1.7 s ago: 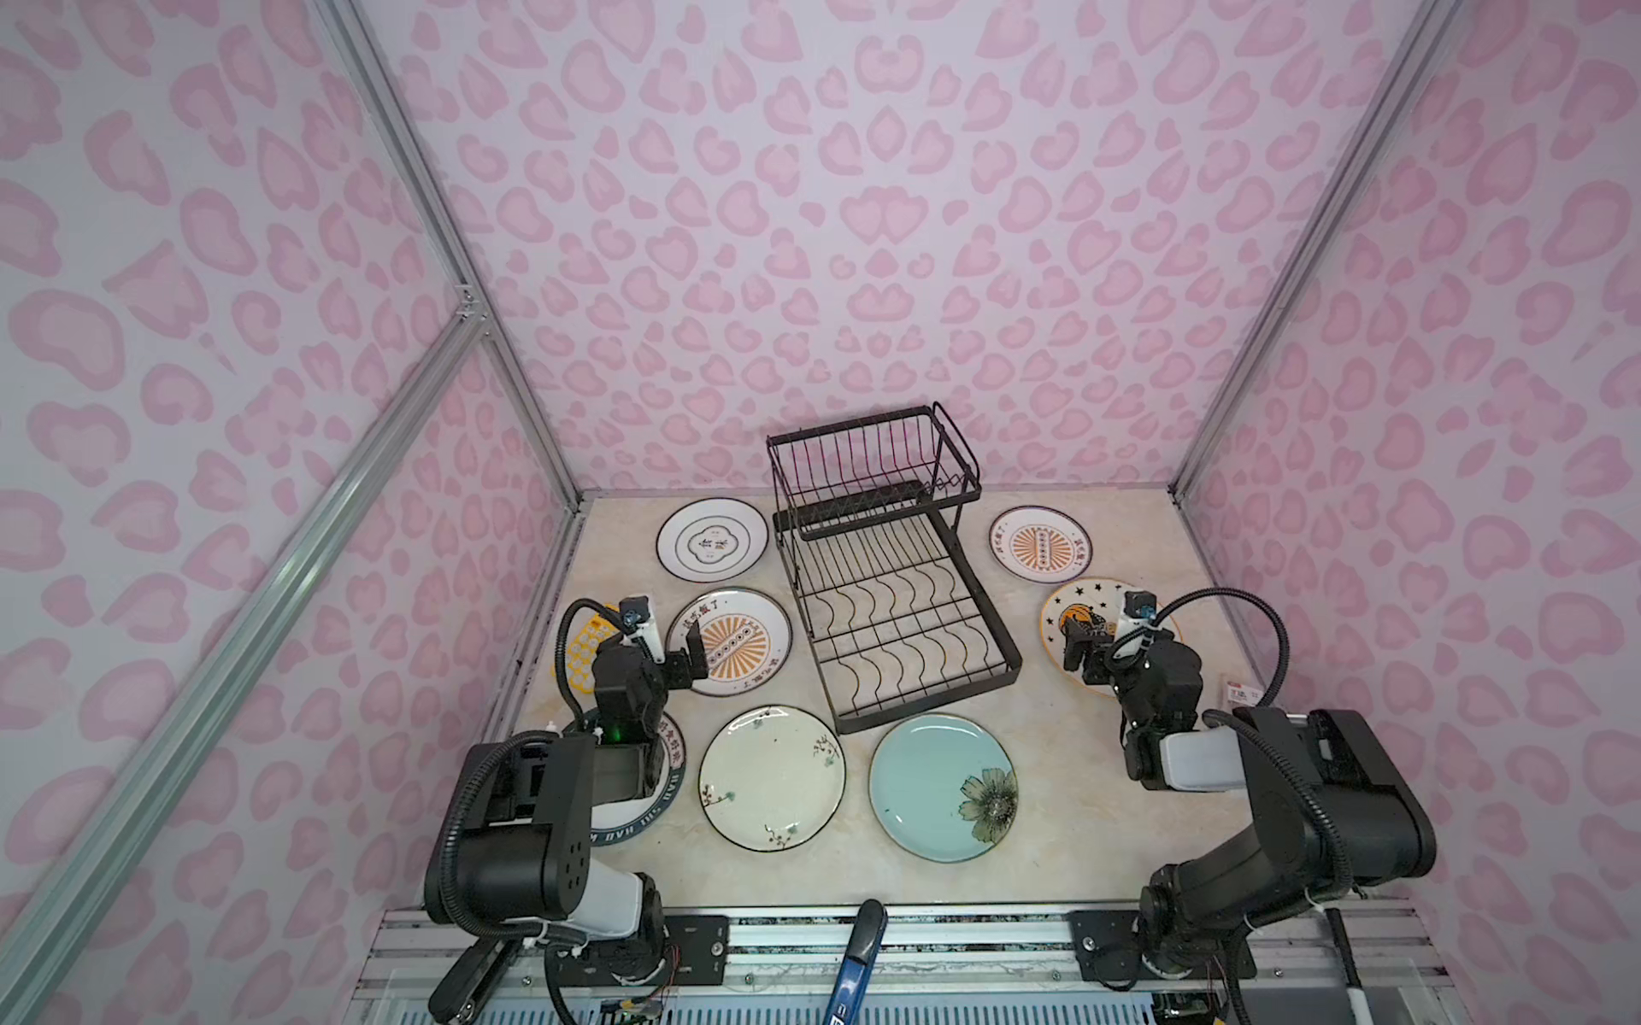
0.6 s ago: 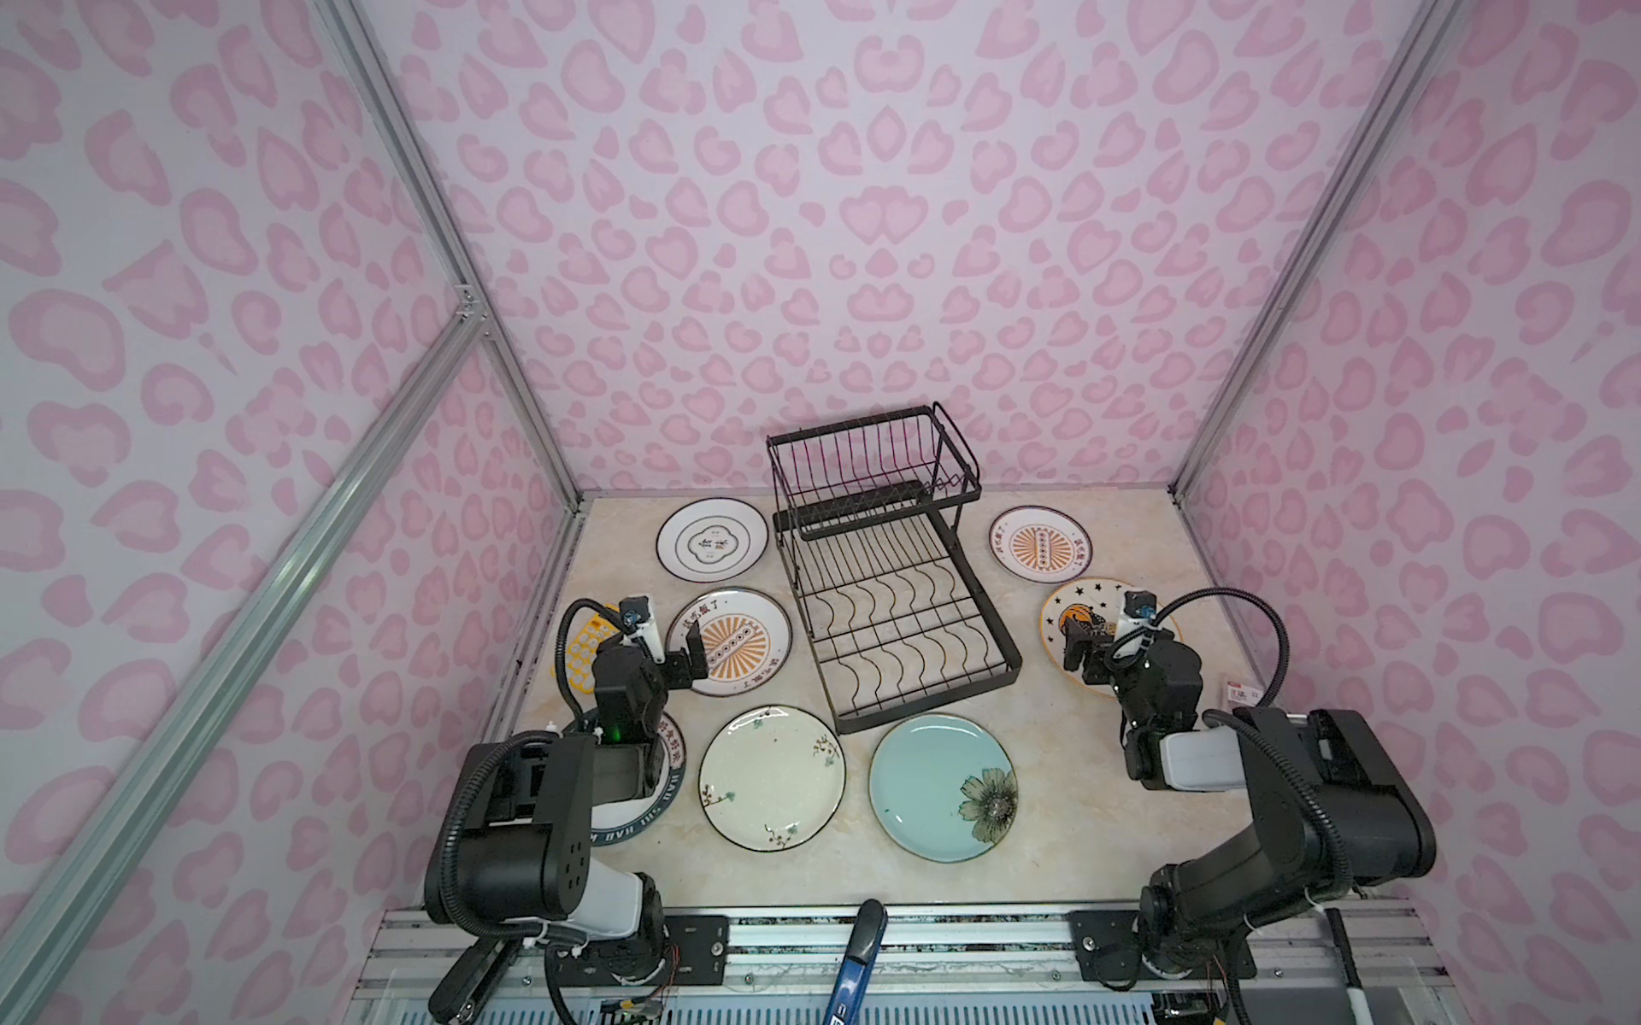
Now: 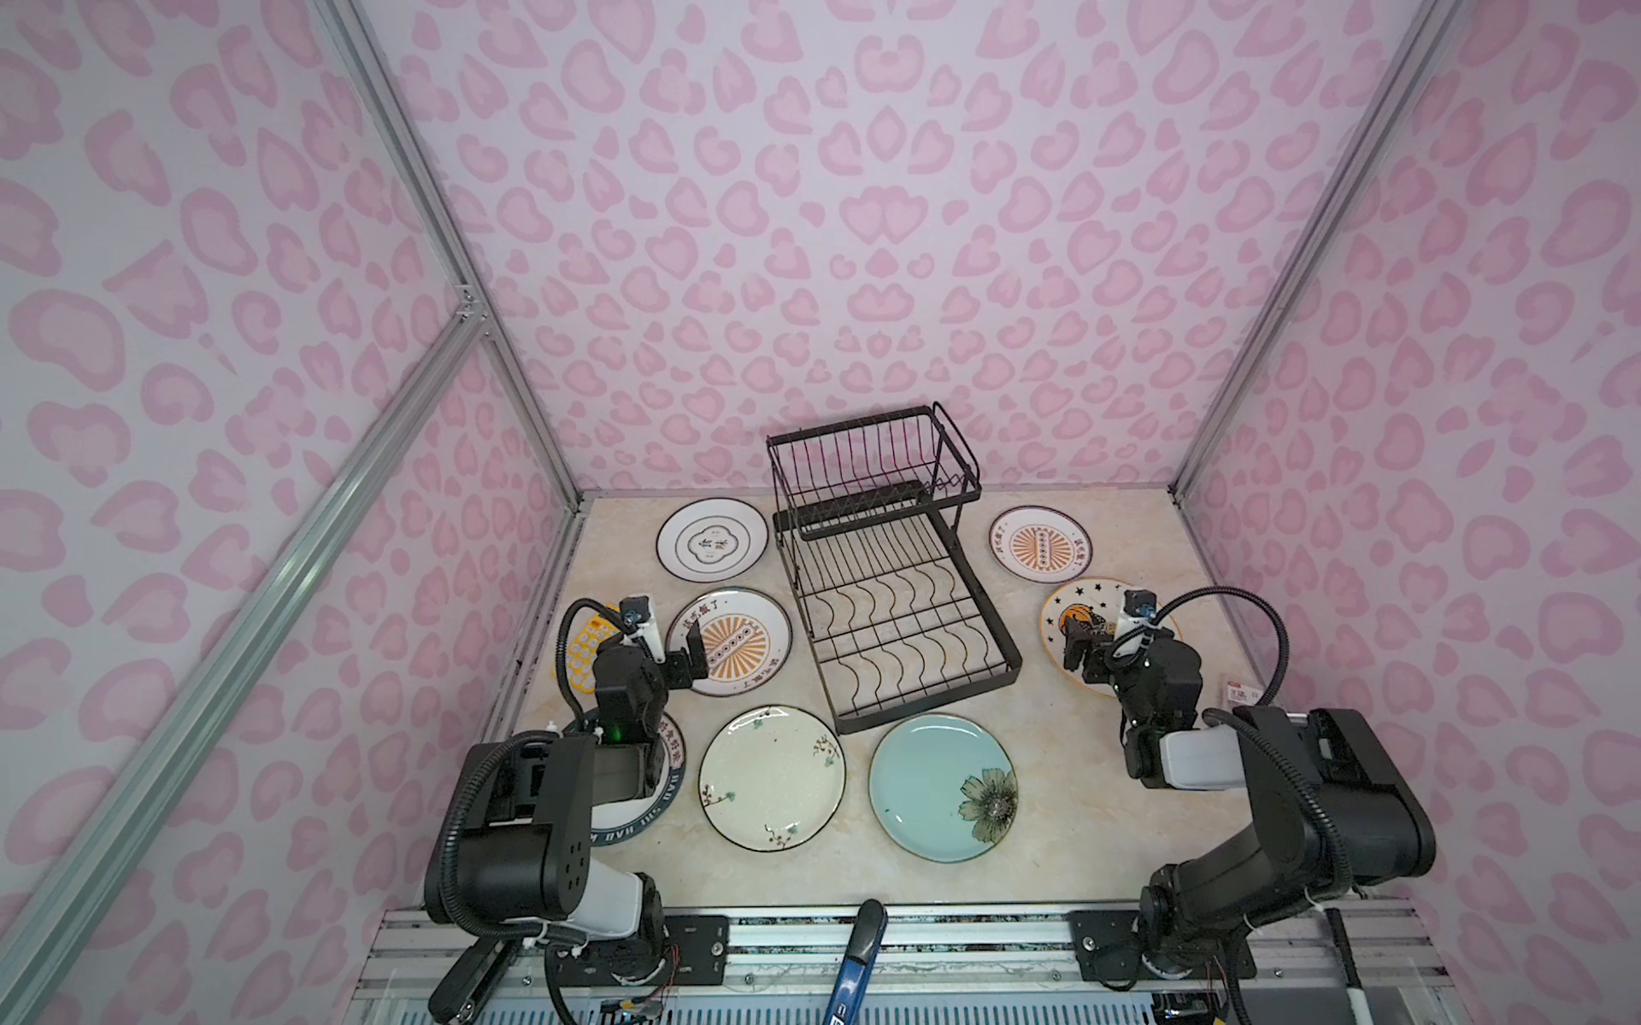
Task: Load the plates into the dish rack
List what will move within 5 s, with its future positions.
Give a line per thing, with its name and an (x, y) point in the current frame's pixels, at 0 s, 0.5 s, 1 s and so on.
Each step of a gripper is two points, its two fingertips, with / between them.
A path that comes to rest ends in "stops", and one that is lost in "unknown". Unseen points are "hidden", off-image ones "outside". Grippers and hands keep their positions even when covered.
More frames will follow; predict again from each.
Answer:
robot's left gripper: (635, 628)/(697, 624) (636, 603)/(701, 601) (620, 575)/(689, 562) (655, 602)/(720, 584) (674, 595)/(738, 578) (680, 594)/(743, 578) stops
robot's right gripper: (1069, 620)/(1131, 619) (1085, 595)/(1153, 600) (1122, 555)/(1191, 575) (1164, 599)/(1212, 640) (1133, 655)/(1161, 706) (1129, 677)/(1150, 725) (1137, 675)/(1150, 714) (1137, 671)/(1145, 699) (1137, 675)/(1141, 691) stops

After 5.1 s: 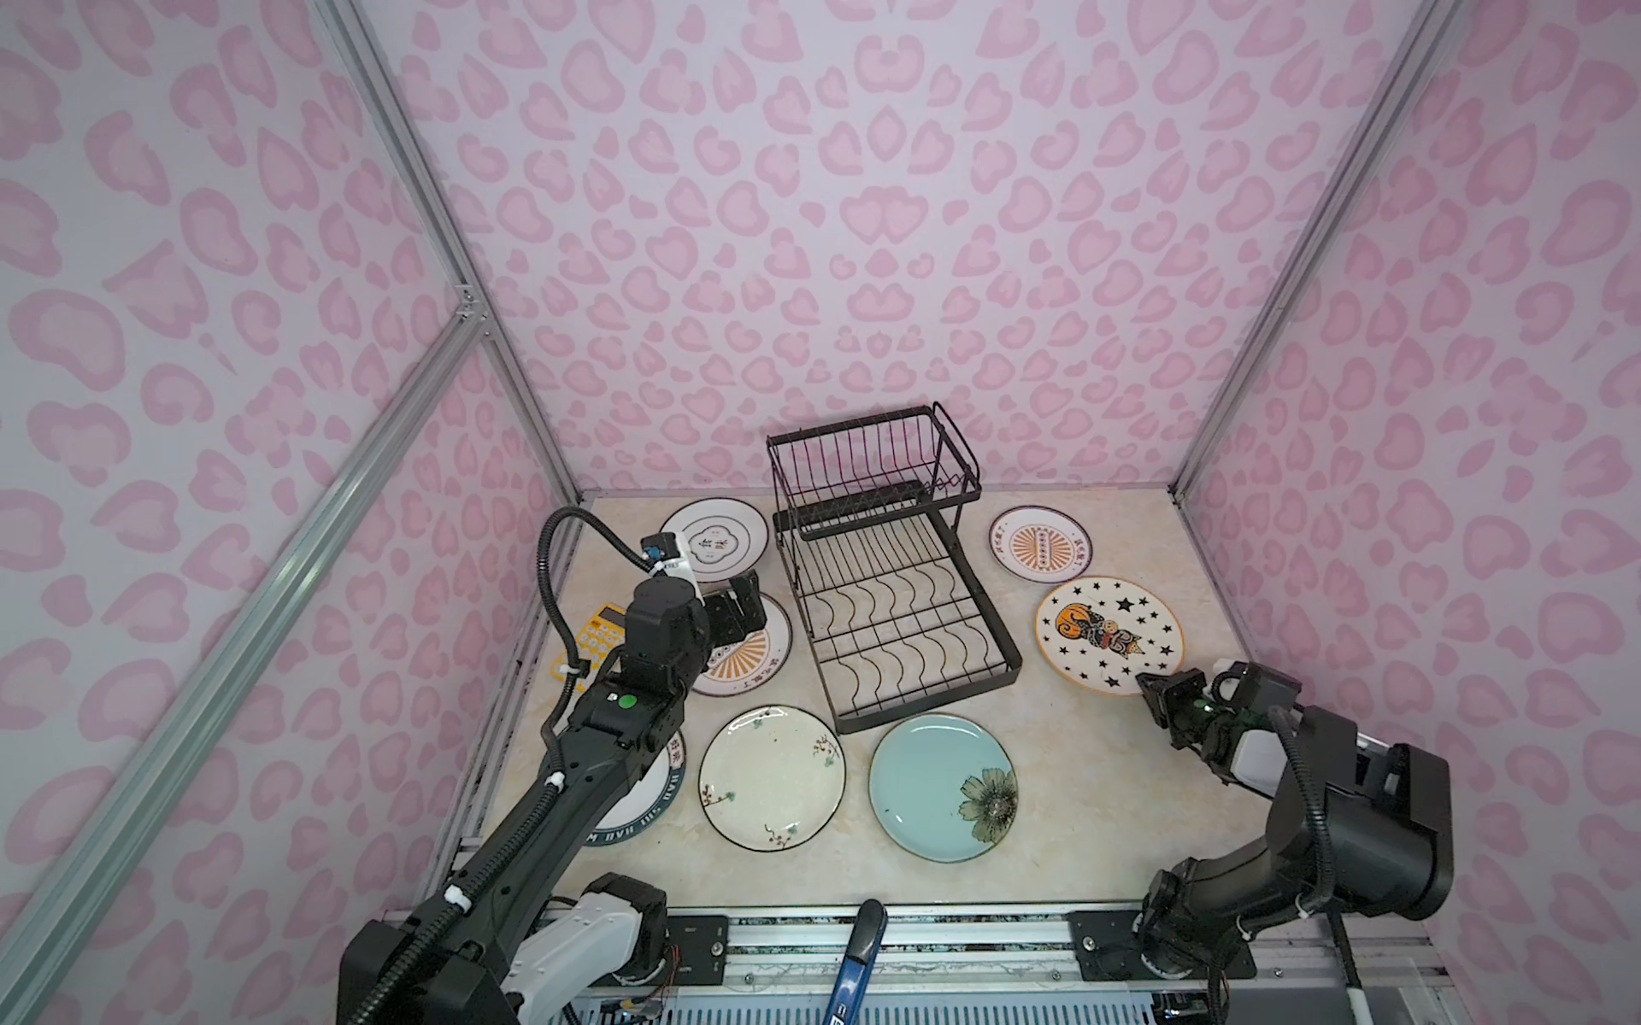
star-patterned plate with orange rim: (1108, 635) (1120, 633) (1128, 615) (1106, 574) (1001, 597) (918, 617) (884, 620) (872, 622) stops
robot's left gripper: (692, 590)/(755, 574) (697, 585)/(760, 570) (702, 584)/(764, 569) (713, 589)/(774, 574) (739, 604)/(795, 591) (776, 622)/(822, 613) (808, 628)/(839, 621) (817, 621)/(827, 619) (819, 616)/(825, 614) stops
robot's right gripper: (1141, 681)/(1141, 684) (1160, 669)/(1161, 672) (1170, 650)/(1171, 652) (1157, 612)/(1158, 614) (1055, 614)/(1056, 616) (974, 632)/(975, 633) (941, 629)/(941, 630) (931, 630)/(932, 631) (932, 626)/(932, 627) (930, 624)/(933, 627) (916, 624)/(919, 628)

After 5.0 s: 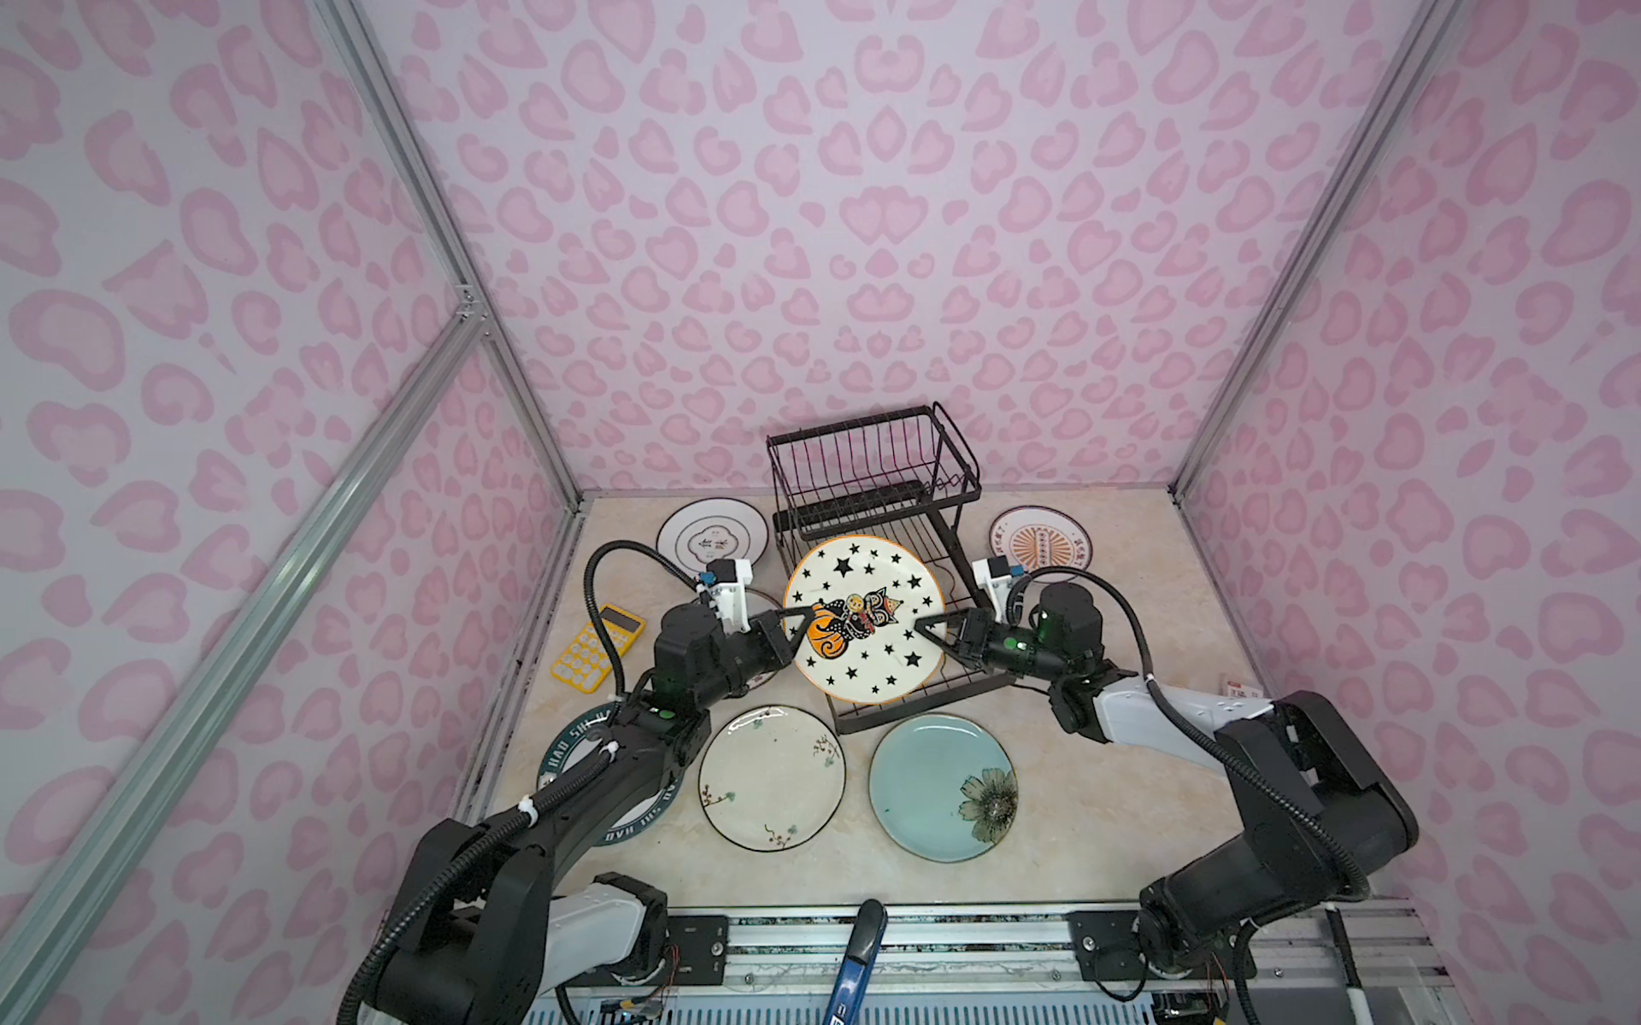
star-patterned plate with orange rim: (864, 618) (864, 618) (864, 617) (862, 615) (876, 611) (908, 604) (936, 596) (948, 556) (962, 492) (969, 420) (962, 398)
robot's right gripper: (915, 624)/(918, 628) (904, 623)/(908, 628) (901, 625)/(904, 628) (902, 622)/(903, 624) (916, 617)/(916, 618) (951, 608)/(953, 609) (981, 602)/(983, 602) (993, 573)/(995, 574) (1012, 505)/(1014, 505) (1012, 432)/(1016, 432) (999, 399)/(1004, 399)

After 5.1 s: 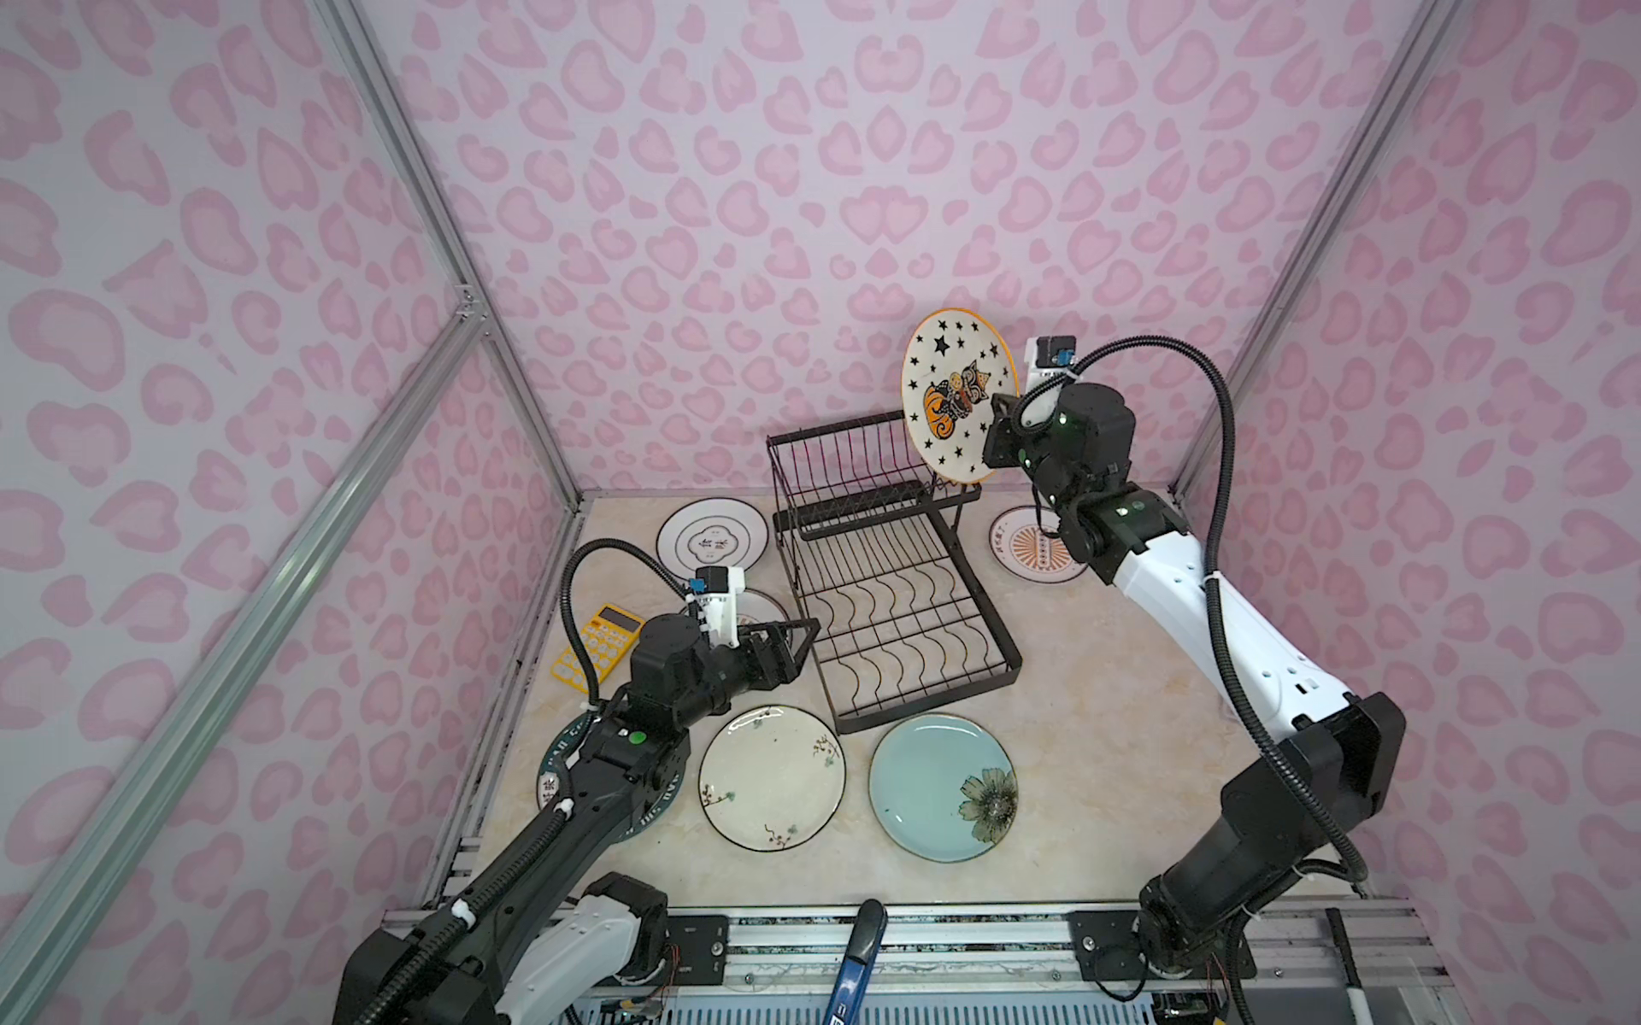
star-patterned plate with orange rim: (961, 395) (940, 392) (946, 382) (944, 389) (939, 397) (933, 408) stops
robot's right gripper: (998, 396)/(1002, 395) (976, 378)/(980, 377) (976, 370)/(980, 369) (976, 372)/(980, 372) (969, 381)/(974, 380) (963, 391)/(968, 390) (961, 401)/(966, 400) (959, 389)/(979, 386) (965, 369)/(1007, 363) (987, 408)/(1047, 398) (995, 543)/(1046, 536)

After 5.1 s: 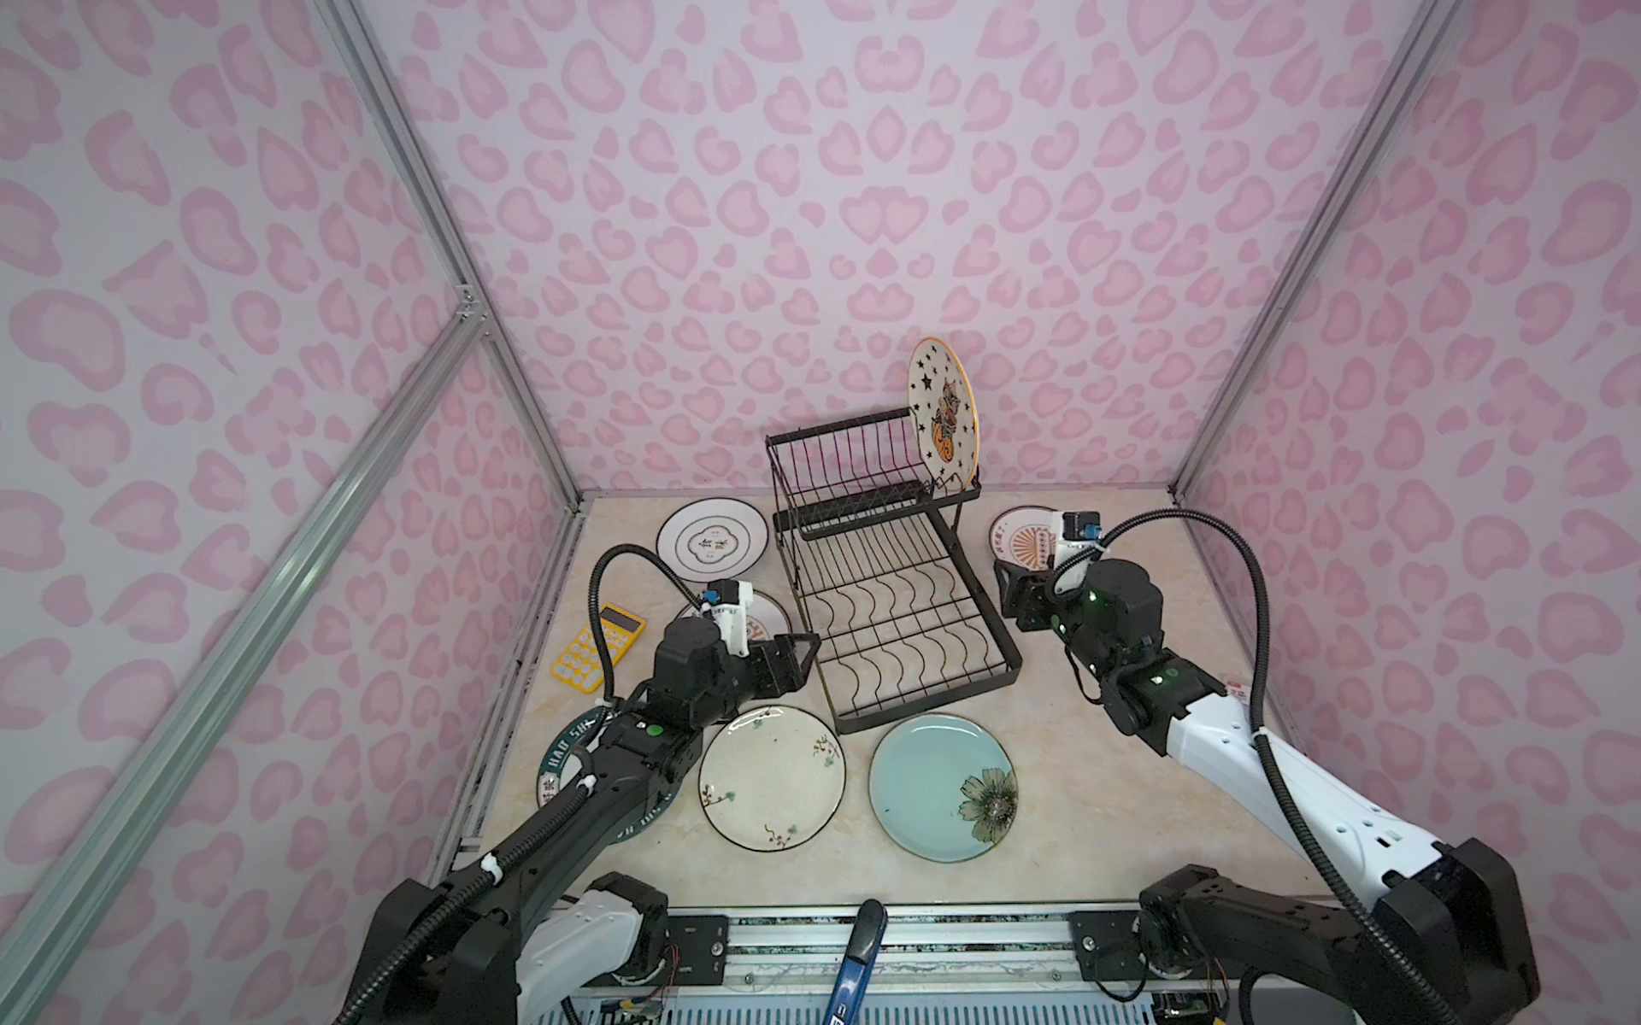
teal plate with flower: (941, 787) (941, 787) (941, 787) (941, 787) (941, 787) (941, 787) (942, 786) (946, 786) (952, 787) (959, 782) (951, 748)
robot's left gripper: (779, 645)/(819, 640) (805, 698)/(847, 697) (830, 775)/(875, 772) (852, 788)/(898, 783) (861, 798)/(903, 793) (872, 795)/(912, 790) (877, 793)/(911, 790) (875, 793)/(909, 790) (883, 794)/(916, 792) (883, 792)/(924, 790) (888, 759)/(920, 756)
robot's right gripper: (996, 563)/(1044, 560) (998, 583)/(1041, 583) (994, 609)/(1035, 609) (1005, 659)/(1043, 662) (1003, 733)/(1031, 741) (1002, 784)/(1025, 796) (998, 793)/(1005, 796) (1002, 791)/(1003, 792) (1012, 796)/(1013, 797) (1017, 788)/(1018, 789) (1010, 760)/(1011, 760)

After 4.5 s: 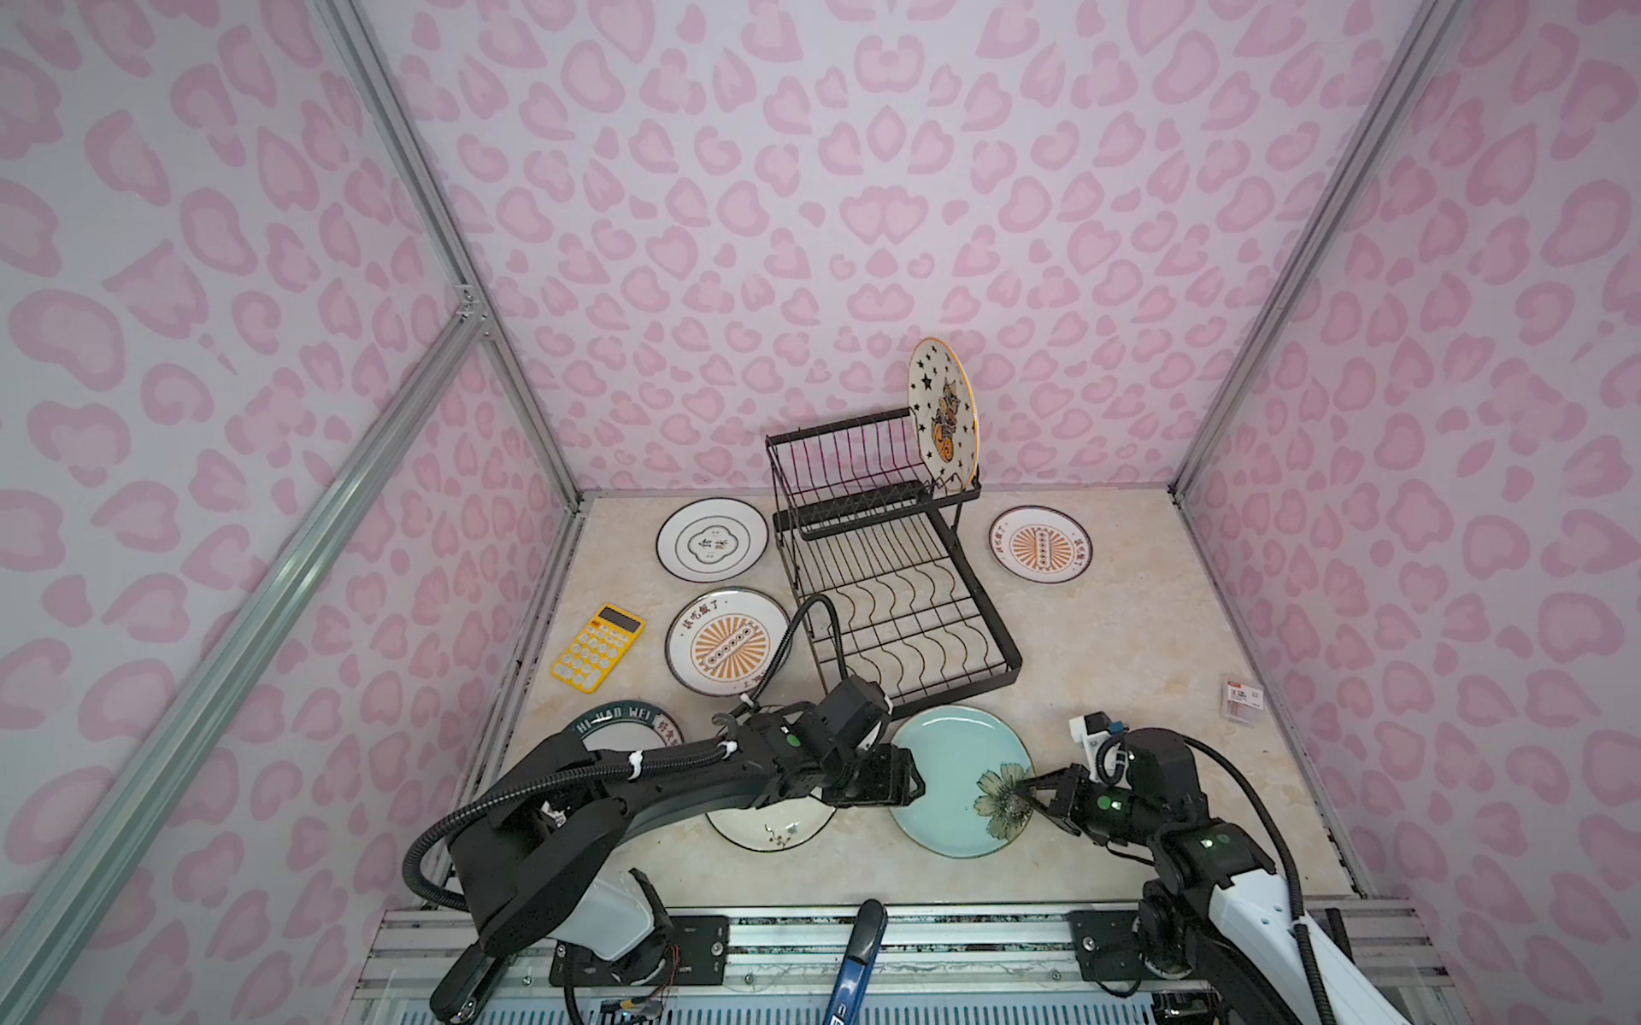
teal plate with flower: (959, 782) (951, 748) (945, 706) (942, 654) (932, 619) (924, 601) (919, 597) (920, 582) (931, 556) (926, 501) (911, 440)
robot's left gripper: (883, 792)/(924, 790) (888, 759)/(920, 756) (888, 696)/(911, 695) (884, 651)/(891, 650) (876, 616)/(881, 615) (873, 604)/(876, 603) (866, 599)/(870, 598) (855, 610)/(879, 606) (836, 609)/(867, 607) (809, 611)/(845, 610) (795, 614)/(833, 614)
robot's right gripper: (1017, 788)/(1018, 789) (1010, 760)/(1011, 760) (1006, 704)/(1006, 704) (1001, 657)/(1001, 657) (990, 620)/(992, 621) (969, 598)/(972, 600) (961, 585)/(962, 586) (956, 586)/(957, 587) (973, 556)/(975, 557) (976, 485)/(979, 486) (953, 429)/(958, 428)

